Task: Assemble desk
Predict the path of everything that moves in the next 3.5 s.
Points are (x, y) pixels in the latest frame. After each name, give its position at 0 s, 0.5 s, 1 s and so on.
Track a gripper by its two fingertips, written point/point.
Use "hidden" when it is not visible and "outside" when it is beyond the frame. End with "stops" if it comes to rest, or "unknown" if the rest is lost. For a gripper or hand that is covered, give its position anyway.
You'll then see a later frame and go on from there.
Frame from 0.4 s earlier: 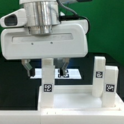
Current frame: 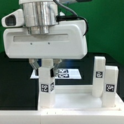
gripper: (39, 75)/(54, 76) (44, 74)/(48, 77) (48, 75)/(48, 78) (39, 74)/(56, 78) (34, 75)/(61, 75) (42, 75)/(54, 75) (43, 74)/(50, 77) (45, 73)/(47, 76)

